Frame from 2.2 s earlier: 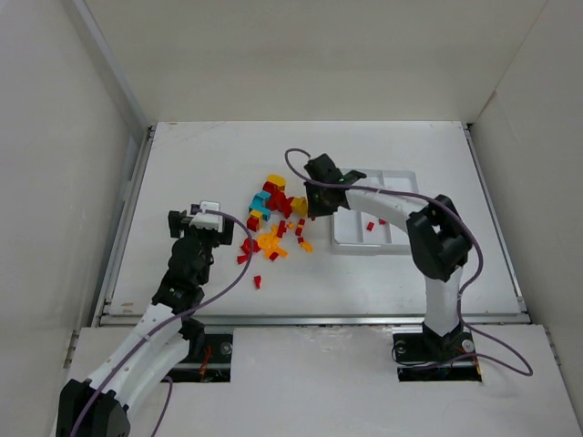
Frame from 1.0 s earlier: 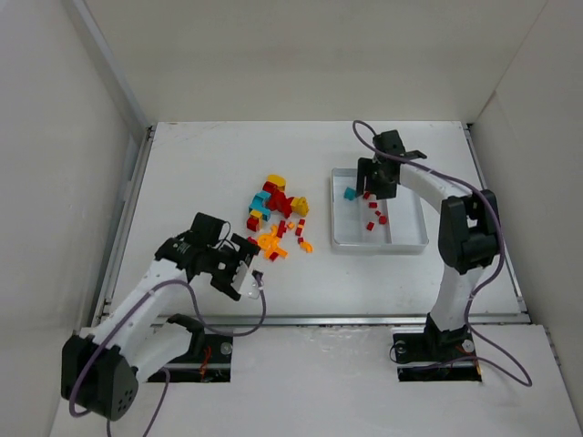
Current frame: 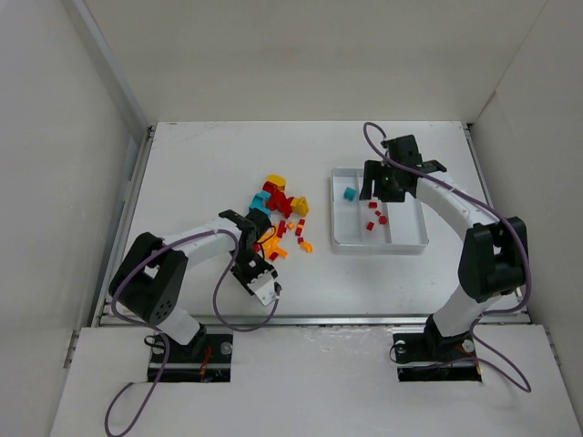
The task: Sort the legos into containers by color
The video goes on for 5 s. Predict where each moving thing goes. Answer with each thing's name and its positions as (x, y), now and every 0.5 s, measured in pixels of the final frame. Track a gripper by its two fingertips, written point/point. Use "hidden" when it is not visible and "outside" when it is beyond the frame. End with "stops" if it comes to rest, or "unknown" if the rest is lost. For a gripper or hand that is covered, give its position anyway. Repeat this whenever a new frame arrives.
red sloped lego: hidden hidden (340, 204) (385, 198) hidden (367, 212) (367, 212) (367, 212) hidden hidden hidden
short red lego: (299, 231) (299, 231) (299, 231) (299, 231) (299, 231) (299, 231) (299, 231) (299, 231) (300, 232) (306, 227) (314, 218)
robot's left gripper: (261, 279)/(252, 285) (262, 277)/(258, 280) (350, 195)/(349, 200) (388, 196)/(388, 200) (380, 191)/(383, 210) (358, 176)/(362, 196) (244, 171)/(259, 175) (223, 209)/(238, 208) (220, 210)/(237, 209) (221, 209)/(238, 209) (261, 208)/(277, 226)
robot's right gripper: (360, 198)/(380, 200) (360, 195)/(380, 197) (377, 167)/(401, 171) (395, 153)/(422, 158) (393, 154)/(420, 157) (379, 148)/(406, 149) (318, 185)/(333, 184) (298, 222)/(313, 222) (295, 228)/(309, 227) (300, 228)/(304, 228) (310, 213)/(313, 210)

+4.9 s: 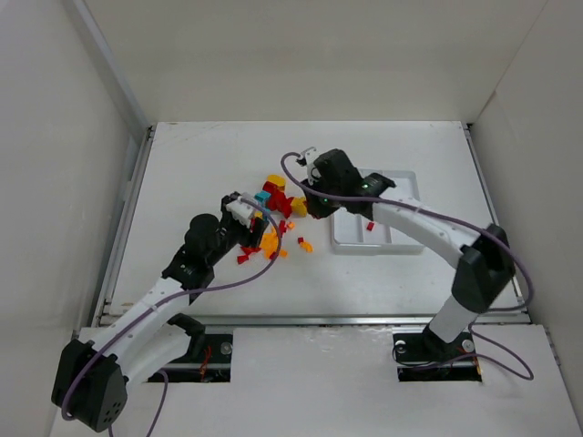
short red lego: (315, 217) (311, 225) (305, 229) hidden hidden hidden hidden hidden (295, 211) stops
robot's left gripper: (250, 208)/(267, 220) (295, 206)/(298, 235) (301, 220)/(300, 244) (303, 228)/(303, 234) (295, 222)/(296, 227) (288, 215)/(289, 220) (286, 215)/(287, 221) (288, 208)/(288, 214) (296, 210)/(296, 217) (299, 212)/(299, 219) (299, 203)/(298, 229)
robot's right gripper: (308, 211)/(312, 209) (310, 231)/(311, 227) (306, 236)/(307, 231) (305, 238)/(305, 233) (306, 237)/(306, 232) (308, 240)/(310, 237) (301, 229)/(313, 220) (303, 208)/(308, 194) (298, 221)/(297, 205) (295, 220)/(293, 209) (294, 218)/(294, 214)

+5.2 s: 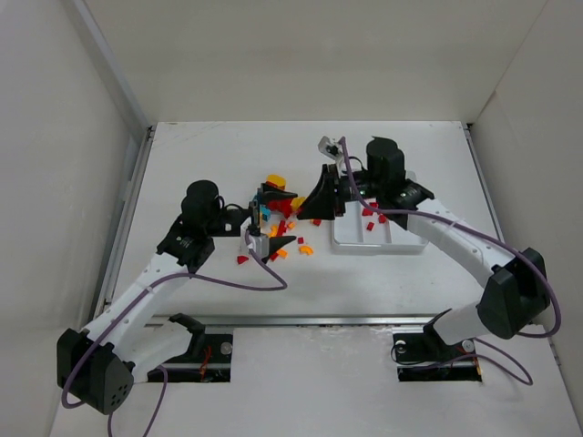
short red lego: (299, 210) hidden (364, 203) hidden hidden hidden hidden hidden hidden hidden hidden
robot's left gripper: (298, 195)/(297, 237) (282, 199)/(288, 237) (268, 207)/(275, 243) (259, 205)/(273, 238) (253, 204)/(271, 236) stops
robot's right gripper: (298, 215)/(298, 211) (366, 188)/(370, 188) (365, 189)/(381, 188) (322, 203)/(331, 197) (310, 227)/(318, 220) (314, 220)/(323, 212) (314, 225)/(318, 220) (310, 228)/(318, 219) (309, 226)/(314, 215) (310, 226)/(312, 222) (312, 227)/(314, 223)

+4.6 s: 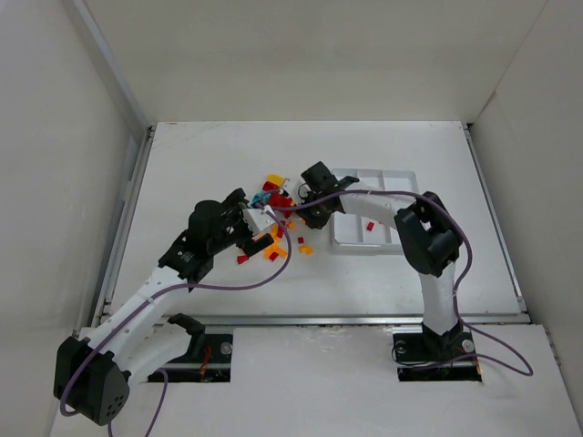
small square red lego: hidden hidden (293, 239) (293, 240) (293, 242) hidden hidden hidden (376, 215) (376, 215) hidden
robot's left gripper: (249, 202)/(268, 233) (259, 208)/(273, 241) (285, 215)/(290, 241) (290, 234)/(290, 244) (289, 240)/(289, 246) (286, 236)/(287, 242) (284, 231)/(285, 237) (283, 221)/(284, 227) (283, 221)/(284, 227) (282, 206)/(284, 212) (281, 202)/(284, 207)
robot's right gripper: (310, 227)/(312, 223) (311, 224)/(312, 220) (293, 242)/(293, 237) (292, 245)/(293, 240) (294, 248)/(294, 243) (306, 249)/(307, 245) (343, 232)/(345, 229) (373, 214)/(380, 213) (350, 200)/(368, 193) (292, 202)/(302, 192) (278, 211)/(287, 203)

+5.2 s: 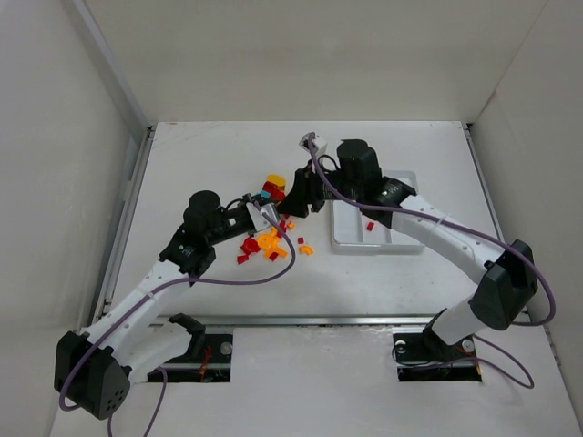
robot's left gripper: (281, 202)/(284, 207) (280, 202)/(282, 208) (276, 201)/(279, 207) (276, 201)/(279, 207) (273, 187)/(288, 218) (266, 196)/(284, 230) (239, 218)/(263, 242) (231, 218)/(259, 238) (227, 217)/(256, 235) stops
robot's right gripper: (275, 209)/(283, 201) (274, 206)/(278, 202) (273, 203)/(274, 203) (272, 204)/(273, 203) (275, 207)/(275, 206) (367, 180)/(368, 180) (407, 199)/(409, 199) (389, 197)/(411, 197) (310, 250)/(318, 239) (304, 259)/(314, 247) (302, 250)/(306, 246)

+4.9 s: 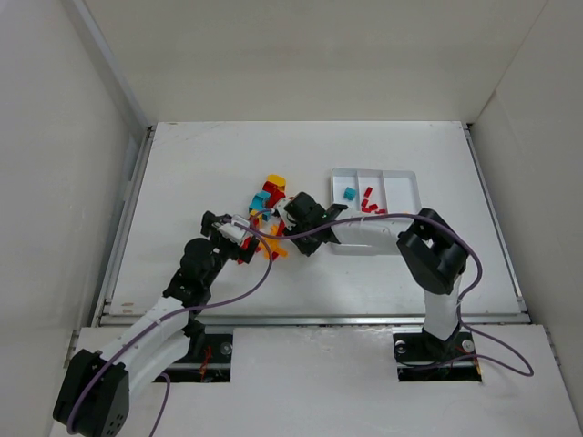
orange arch lego: hidden hidden (296, 241) (293, 240) (308, 220) hidden (403, 204) (401, 208) (401, 209) hidden (401, 208)
robot's left gripper: (224, 215)/(255, 233) (228, 216)/(258, 235) (264, 226)/(275, 251) (285, 233)/(285, 254) (281, 231)/(284, 248) (256, 225)/(276, 254) (251, 227)/(273, 253) (251, 227)/(273, 252) (251, 226)/(273, 252) (234, 220)/(263, 239) (199, 217)/(234, 222)
robot's right gripper: (303, 250)/(306, 246) (307, 257)/(310, 252) (297, 244)/(299, 238) (293, 244)/(294, 238) (309, 224)/(312, 219) (392, 193)/(398, 193) (403, 199)/(408, 199) (397, 205)/(409, 205) (398, 204)/(407, 204) (323, 205)/(337, 193) (286, 264)/(293, 250)

